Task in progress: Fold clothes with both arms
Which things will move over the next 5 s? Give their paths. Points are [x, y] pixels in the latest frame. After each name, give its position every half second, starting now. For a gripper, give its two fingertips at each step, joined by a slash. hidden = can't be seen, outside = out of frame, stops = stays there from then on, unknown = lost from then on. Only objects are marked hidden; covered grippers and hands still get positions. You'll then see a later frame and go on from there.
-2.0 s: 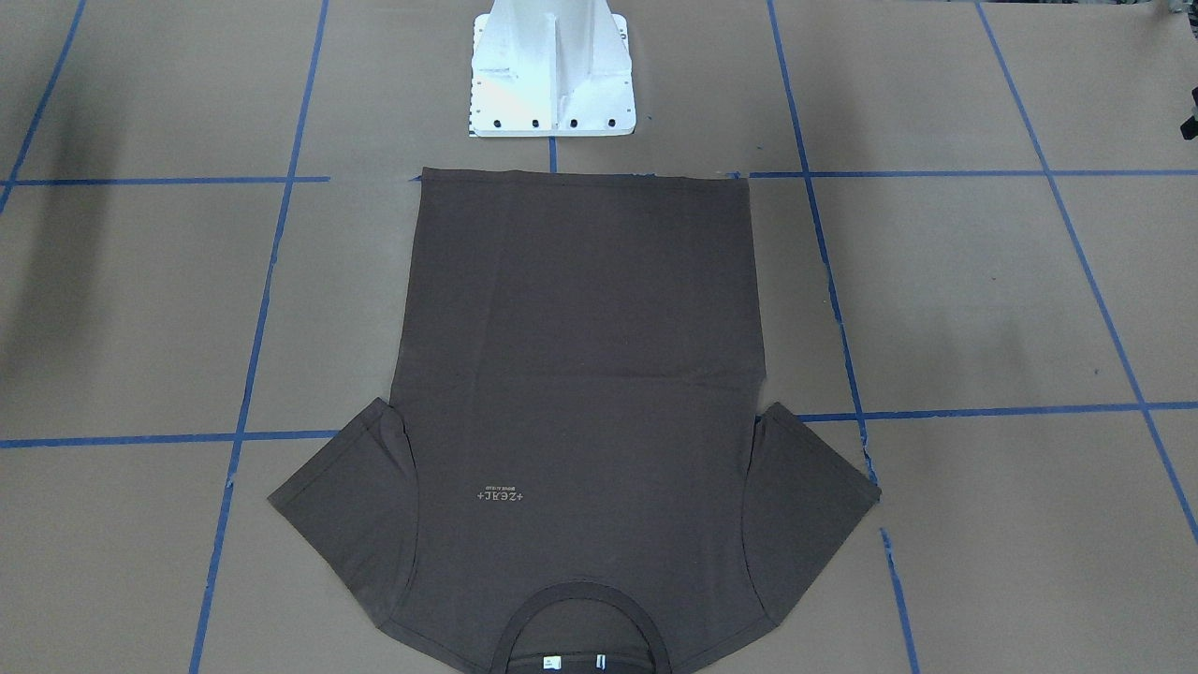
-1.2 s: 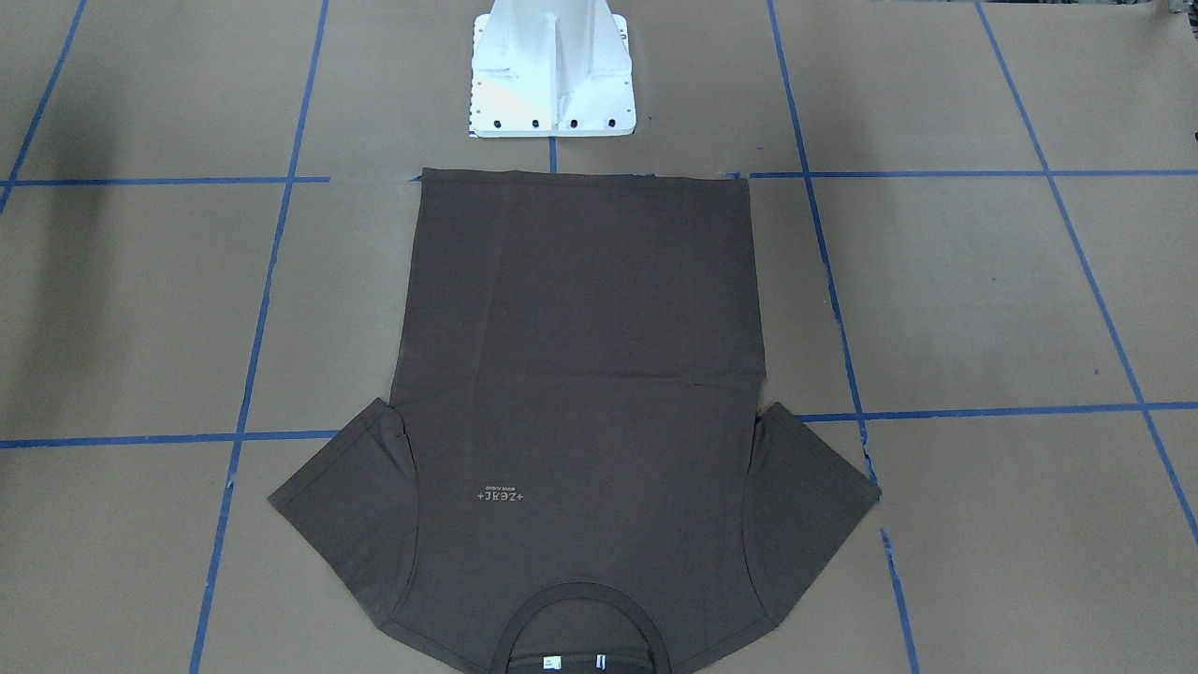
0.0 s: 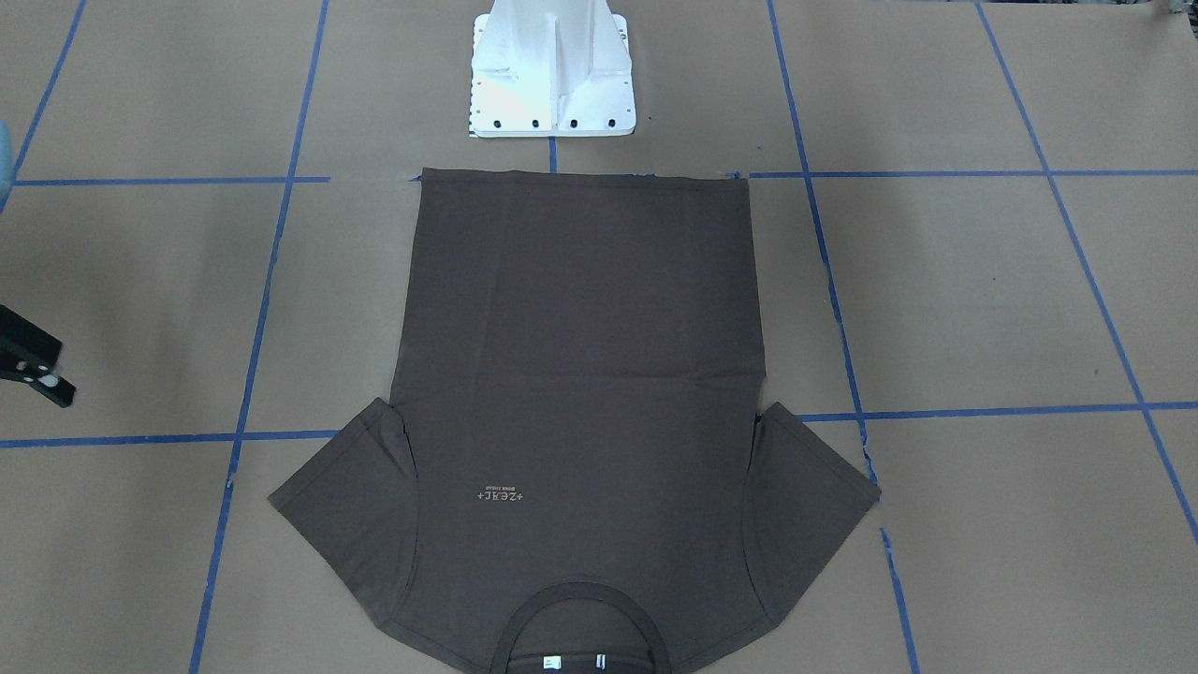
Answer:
robot's right gripper: [58, 397]/outside [250, 479]/[177, 496] [298, 487]/[242, 497] [293, 494]/[244, 501] [296, 494]/[248, 500] [297, 494]/[252, 500] [301, 493]/[257, 499] [302, 494]/[260, 500] [286, 498]/[281, 499] [303, 504]/[303, 504] [349, 504]/[349, 504]

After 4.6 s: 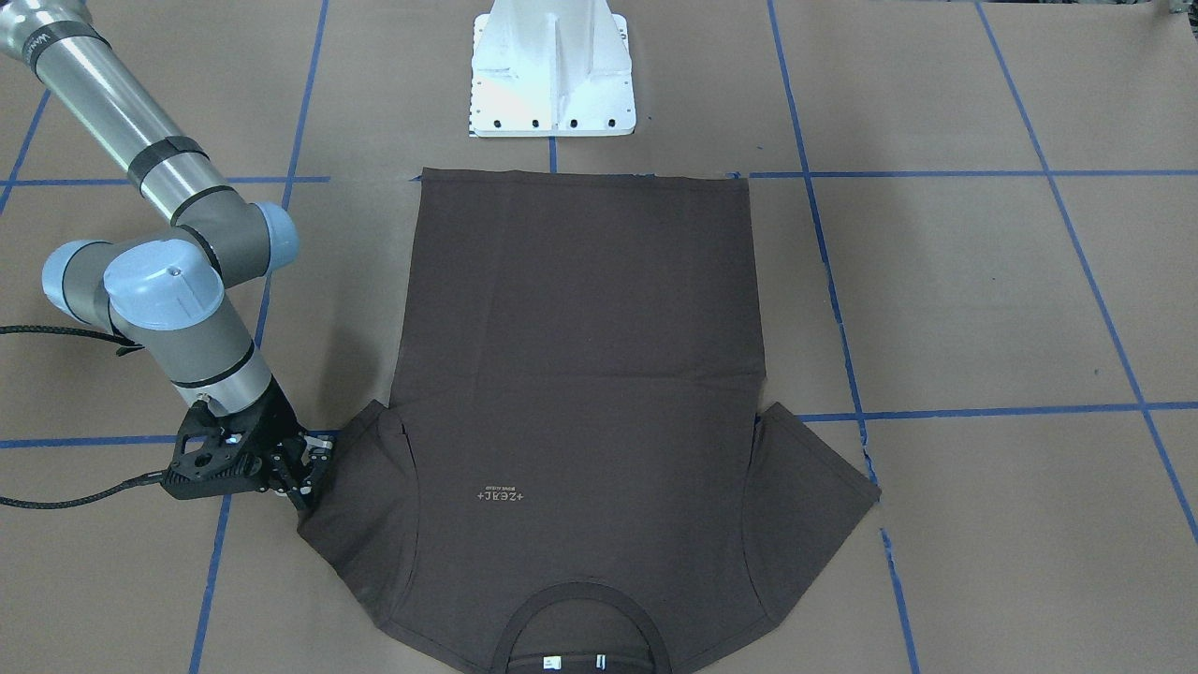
robot's left gripper: outside outside outside outside [1126, 356]/[1040, 326] [971, 441]/[913, 431] [937, 504]/[896, 500] [905, 509]/[873, 506] [882, 500]/[857, 497] [881, 497]/[856, 494] [865, 496]/[863, 496]
robot's right gripper: [308, 504]/[308, 504] [383, 499]/[383, 499] [462, 485]/[461, 485] [488, 471]/[428, 474] [384, 438]/[293, 454] [310, 420]/[216, 441] [303, 420]/[210, 441] stops

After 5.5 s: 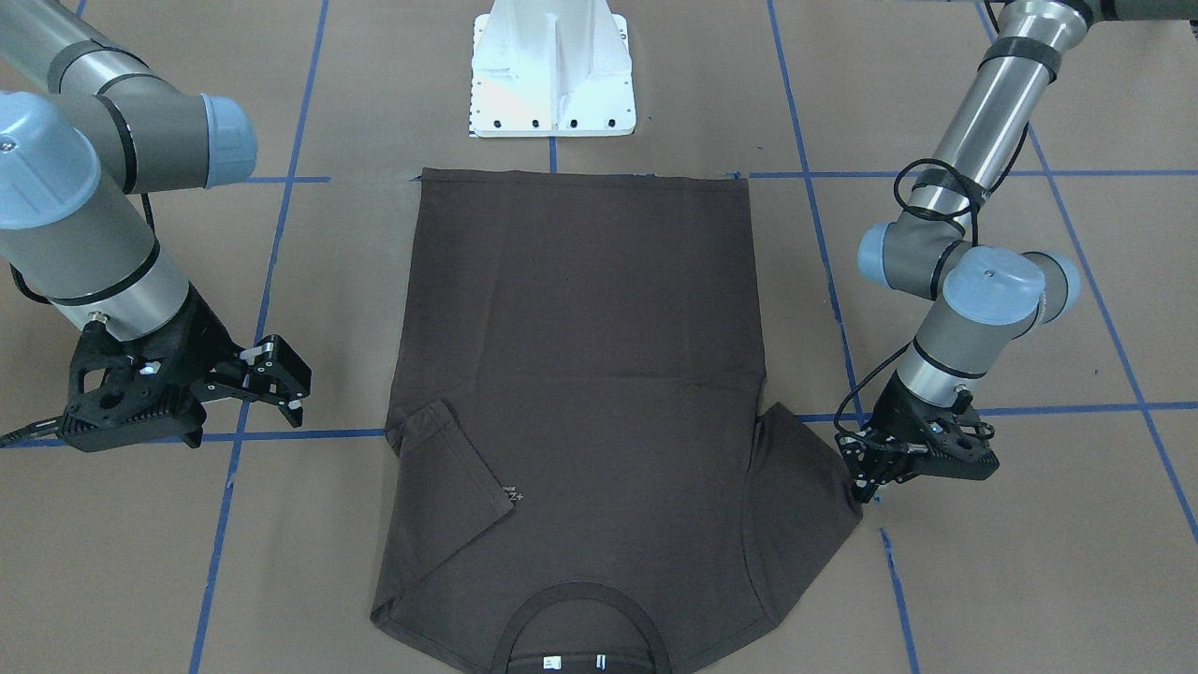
robot's left gripper: [819, 494]/[818, 494] [711, 478]/[710, 478] [695, 475]/[685, 476] [737, 439]/[669, 436] [757, 351]/[689, 339] [765, 270]/[704, 259] [767, 208]/[714, 201] [743, 186]/[709, 184] [755, 190]/[723, 189] stops
robot's right gripper: [297, 420]/[205, 440] [297, 421]/[205, 440] [300, 421]/[208, 440] [345, 387]/[258, 405] [451, 263]/[378, 271] [471, 177]/[410, 175] [468, 149]/[408, 144] stops

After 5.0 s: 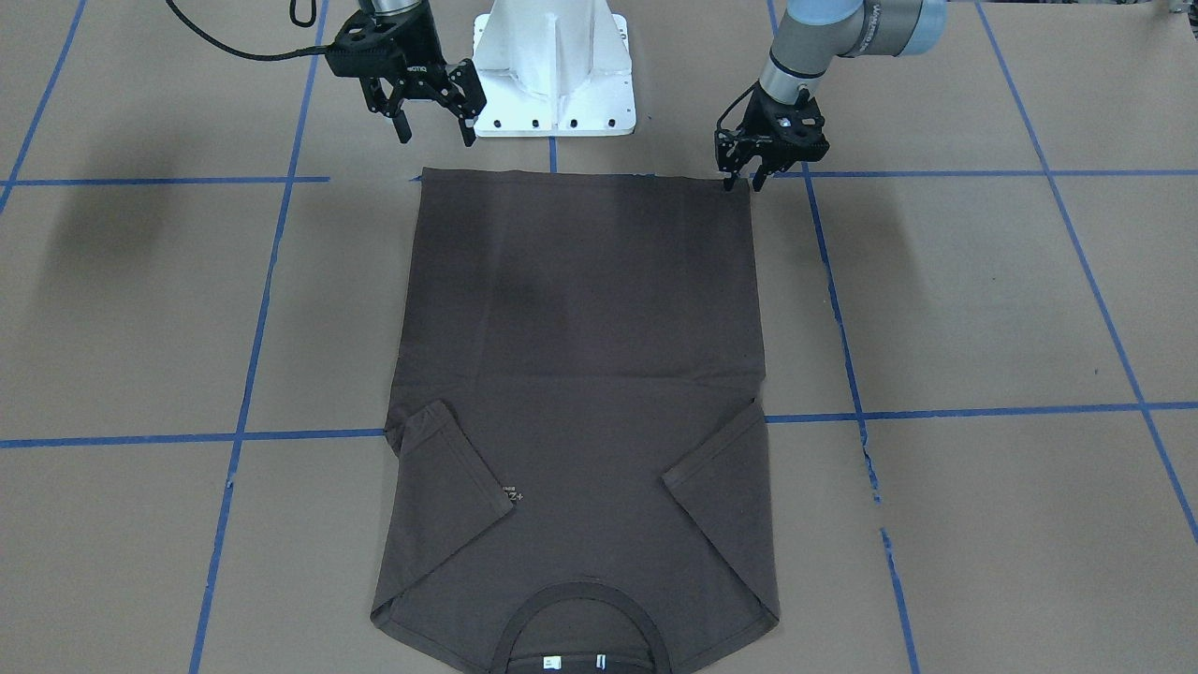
dark brown T-shirt: [580, 431] [580, 431] [580, 431] [580, 431] [580, 431] [580, 431] [580, 431] [580, 430] [579, 429] [578, 375] [577, 276]
robot's left gripper: [753, 189]/[726, 188] [739, 188]/[737, 188] [733, 185]/[733, 185] [729, 177]/[728, 177] [728, 175]/[727, 175] [727, 173]/[726, 173] [726, 172]/[725, 172] [726, 172]/[725, 172] [725, 171]/[724, 171] [717, 102]/[716, 102] outside
robot's right gripper: [469, 145]/[410, 143] [470, 144]/[411, 142] [459, 147]/[415, 143] [450, 162]/[406, 156] [448, 169]/[408, 163] [448, 170]/[411, 164] [445, 174]/[410, 169] [439, 176]/[421, 174] [433, 174]/[432, 174] [411, 115]/[410, 115] [359, 25]/[359, 25]

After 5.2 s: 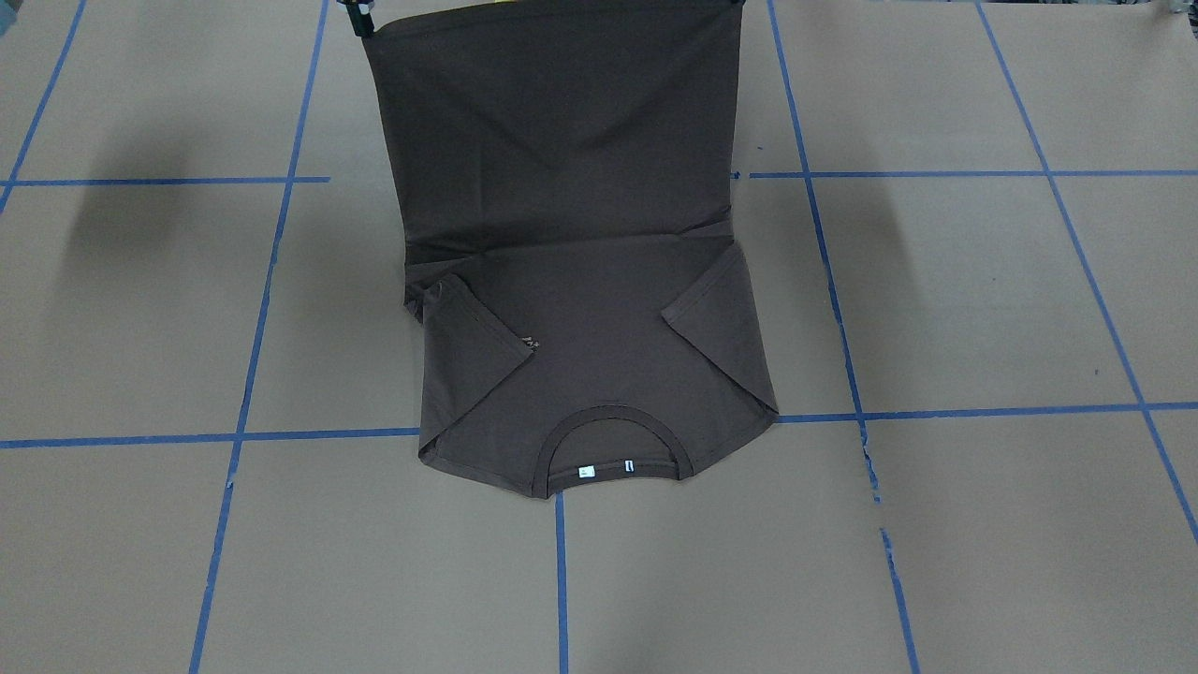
dark brown T-shirt: [577, 240] [582, 280] [588, 321] [592, 350] stops
robot's left gripper: [735, 5]/[734, 5] [753, 115]/[752, 115] [766, 227]/[764, 227] [789, 329]/[787, 329] [789, 363]/[788, 363] [788, 367]/[787, 367] [790, 369]/[788, 369] [797, 372]/[778, 372] [830, 320]/[766, 313] [797, 247]/[739, 242] [749, 228]/[719, 227]
robot's right gripper: [367, 37]/[367, 37] [387, 139]/[387, 139] [406, 296]/[406, 296] [407, 375]/[406, 375] [409, 401]/[409, 400] [405, 405]/[405, 405] [404, 406]/[403, 406] [408, 412]/[389, 409] [426, 406]/[353, 402] stops

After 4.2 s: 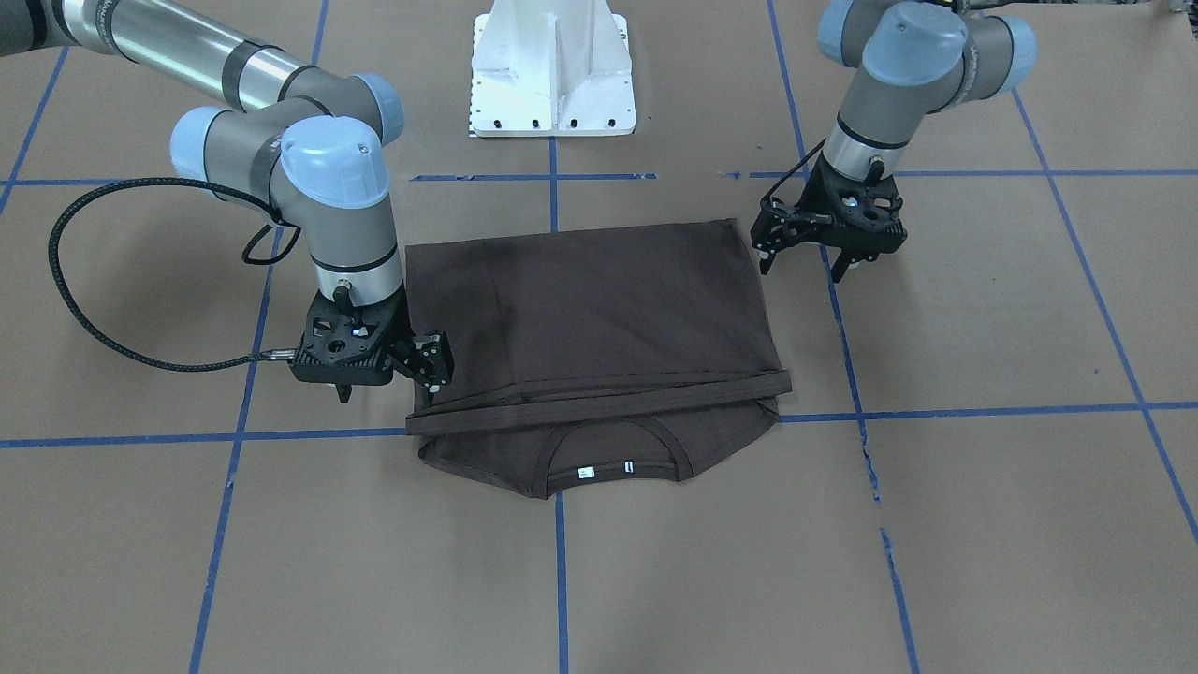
dark brown T-shirt: [590, 352] [590, 352] [590, 352] [590, 352] [590, 352] [614, 366] [653, 389] [697, 444] [726, 475] stops
robot's left gripper: [830, 279]/[765, 271] [764, 233]/[722, 231] [747, 228]/[718, 227] [742, 227]/[720, 227] [732, 227]/[730, 227] [790, 279]/[789, 279] [871, 406]/[870, 406] [923, 563]/[921, 563] [960, 561]/[927, 558] [973, 509]/[894, 494] [975, 503]/[896, 487]
robot's right gripper: [427, 403]/[352, 399] [427, 401]/[352, 398] [426, 401]/[351, 398] [426, 402]/[350, 398] [426, 401]/[351, 398] [426, 402]/[350, 398] [426, 402]/[351, 397] [429, 399]/[353, 395] [448, 396]/[372, 391] [532, 422]/[467, 411] [584, 426]/[543, 418]

